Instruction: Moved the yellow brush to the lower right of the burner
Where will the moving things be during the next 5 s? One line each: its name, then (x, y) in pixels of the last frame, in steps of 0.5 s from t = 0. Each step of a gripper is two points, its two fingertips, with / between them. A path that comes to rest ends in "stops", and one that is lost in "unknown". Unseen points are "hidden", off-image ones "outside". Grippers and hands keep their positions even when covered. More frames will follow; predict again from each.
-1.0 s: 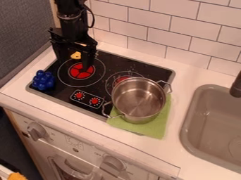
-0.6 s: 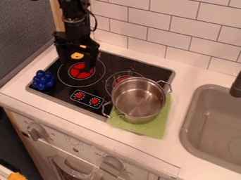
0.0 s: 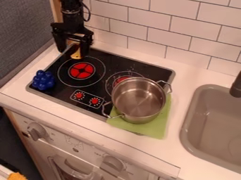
yellow brush: (82, 48) (84, 48) (85, 48) (85, 48) (86, 49) (88, 50) (89, 49) (92, 46) (92, 46) (113, 46) (142, 51)
black robot gripper: (61, 52)/(84, 57) (60, 53)/(80, 56) (66, 55)/(81, 56) (74, 54)/(80, 55) (74, 51)/(79, 52) (73, 44)/(82, 46) (79, 46)/(97, 48) (85, 47)/(100, 50) (86, 49)/(97, 51) (107, 49)/(117, 52) (135, 54)/(145, 57)

